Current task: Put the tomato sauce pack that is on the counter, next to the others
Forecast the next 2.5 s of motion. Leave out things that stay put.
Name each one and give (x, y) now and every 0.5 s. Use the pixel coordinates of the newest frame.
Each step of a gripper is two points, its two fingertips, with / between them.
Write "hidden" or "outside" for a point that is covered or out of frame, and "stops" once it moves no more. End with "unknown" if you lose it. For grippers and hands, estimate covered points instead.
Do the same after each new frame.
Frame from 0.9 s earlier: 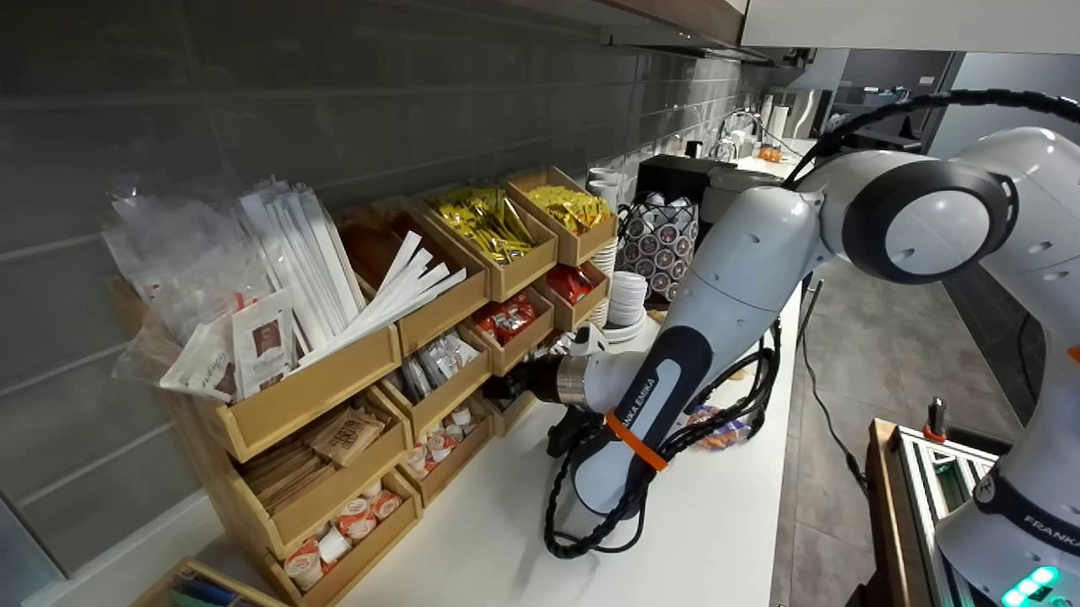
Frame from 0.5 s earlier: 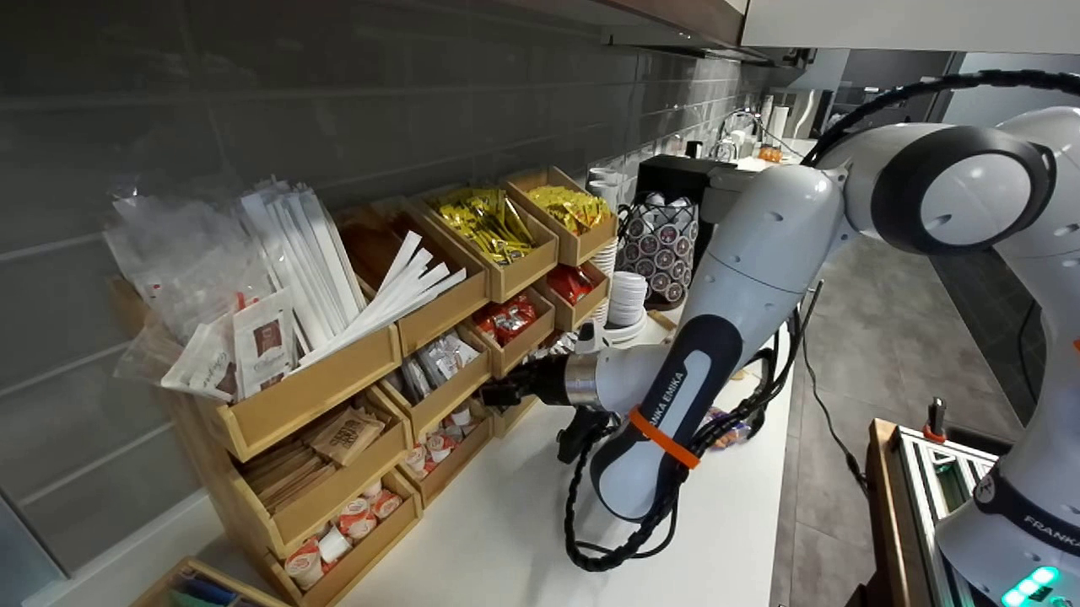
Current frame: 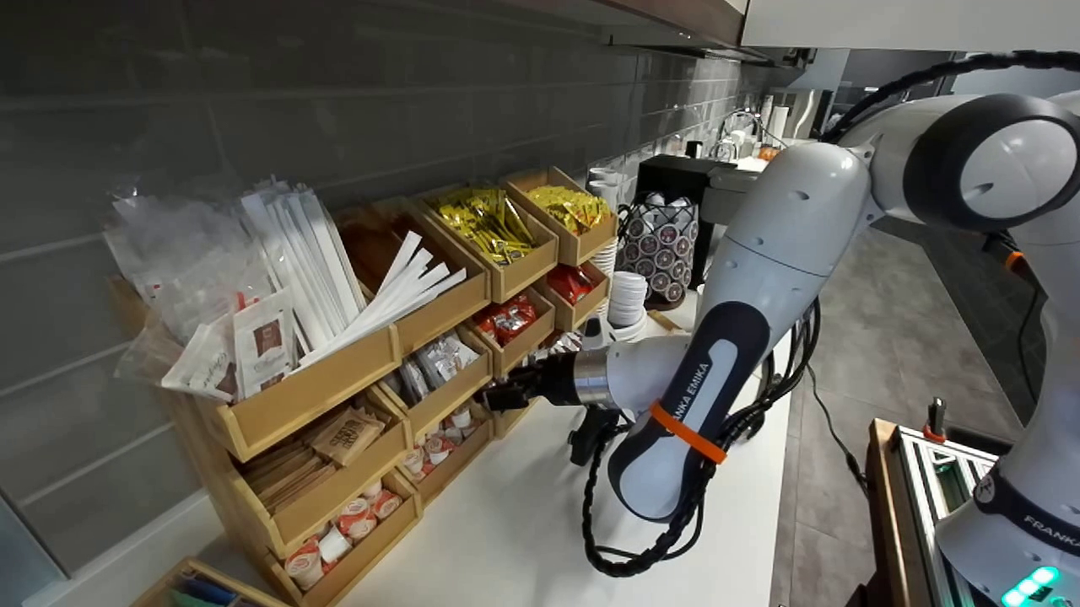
gripper: (506, 376)/(475, 396) (519, 365)/(490, 389) (542, 342)/(516, 367) (565, 343)/(543, 369) (580, 345)/(560, 372) (586, 340)/(567, 368)

